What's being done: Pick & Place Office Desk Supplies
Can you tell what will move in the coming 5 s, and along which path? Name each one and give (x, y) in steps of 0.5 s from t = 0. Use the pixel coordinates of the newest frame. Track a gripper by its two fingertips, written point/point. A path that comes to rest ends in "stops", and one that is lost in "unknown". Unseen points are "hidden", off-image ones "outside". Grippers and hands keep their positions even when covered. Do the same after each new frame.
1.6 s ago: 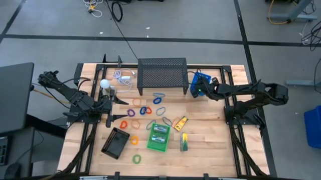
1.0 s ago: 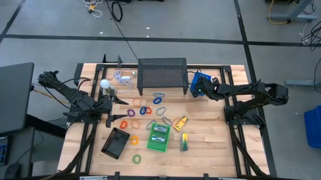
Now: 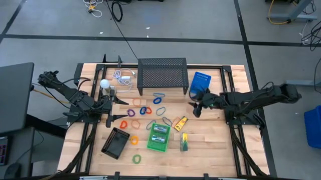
robot's left gripper: (129, 104)/(128, 115) (129, 104)/(128, 115) (129, 107)/(127, 118) (126, 108)/(123, 119) (126, 109)/(123, 120) (130, 110)/(127, 121) (137, 105)/(138, 116) (141, 105)/(143, 116) (141, 109)/(143, 118) (143, 108)/(145, 117) (141, 107)/(144, 115)
robot's right gripper: (188, 103)/(191, 98) (192, 114)/(194, 110) (191, 129)/(194, 126) (187, 142)/(190, 140) (179, 135)/(180, 131) (178, 126)/(180, 120) (181, 119)/(182, 113) (188, 110)/(189, 105) (191, 105)/(193, 99) stops

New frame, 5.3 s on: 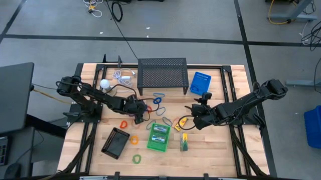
robot's left gripper: (142, 106)/(144, 112) (143, 109)/(143, 110) (143, 109)/(143, 110) (146, 109)/(146, 112) (148, 105)/(149, 114) (149, 108)/(149, 116) (150, 106)/(151, 113) (149, 109)/(149, 111) (147, 112)/(147, 112) (147, 113)/(147, 115) (146, 112)/(146, 112)

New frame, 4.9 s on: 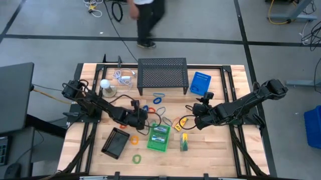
blue hair tie: (145, 109) (140, 117) (134, 124) (131, 129) hidden hidden hidden hidden hidden hidden (113, 143)
robot's left gripper: (146, 111)/(146, 112) (144, 111)/(144, 112) (138, 120)/(138, 120) (122, 139)/(122, 139) (114, 143)/(114, 143) (113, 145)/(112, 145) (114, 145)/(114, 149) (120, 138)/(120, 146) (129, 133)/(129, 142) (135, 135)/(134, 144) (136, 140)/(134, 148)
robot's right gripper: (194, 104)/(196, 98) (193, 105)/(195, 99) (183, 119)/(184, 112) (181, 127)/(181, 120) (181, 127)/(182, 120) (181, 127)/(182, 120) stops

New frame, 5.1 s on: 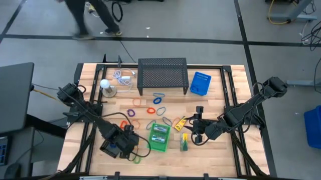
yellow-orange hair tie: hidden hidden hidden hidden (137, 139) (135, 141) (129, 137) hidden hidden (118, 141) (118, 141)
robot's left gripper: (135, 140)/(134, 149) (134, 140)/(134, 149) (134, 143)/(134, 146) (136, 143)/(136, 143) (139, 143)/(139, 143) (138, 147)/(138, 147) (127, 139)/(127, 139) (118, 140)/(118, 140) (115, 140)/(115, 143) (124, 131)/(125, 138) (132, 113)/(134, 122)

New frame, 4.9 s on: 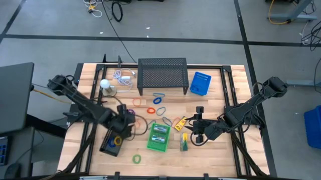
robot's left gripper: (132, 116)/(134, 125) (132, 112)/(133, 120) (131, 112)/(131, 119) (131, 113)/(131, 120) (131, 116)/(131, 116) (133, 113)/(133, 113) (131, 118)/(131, 118) (121, 131)/(121, 131) (117, 139)/(117, 139) (120, 138)/(120, 142) (127, 126)/(129, 135)

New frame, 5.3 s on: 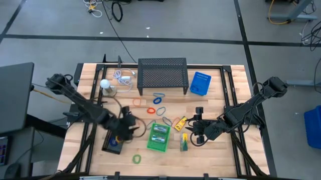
red hair tie: (151, 111) (151, 111) (151, 111) (151, 111) (151, 111) (151, 111) (149, 110) (146, 109) (136, 117) (127, 126) (122, 132)
robot's left gripper: (139, 118)/(140, 127) (147, 109)/(146, 117) (149, 108)/(147, 116) (151, 111)/(148, 118) (150, 110)/(148, 116) (148, 110)/(148, 112) (146, 110)/(146, 110) (144, 112)/(144, 112) (137, 120)/(136, 121) (125, 130)/(125, 130) (118, 137)/(117, 137)

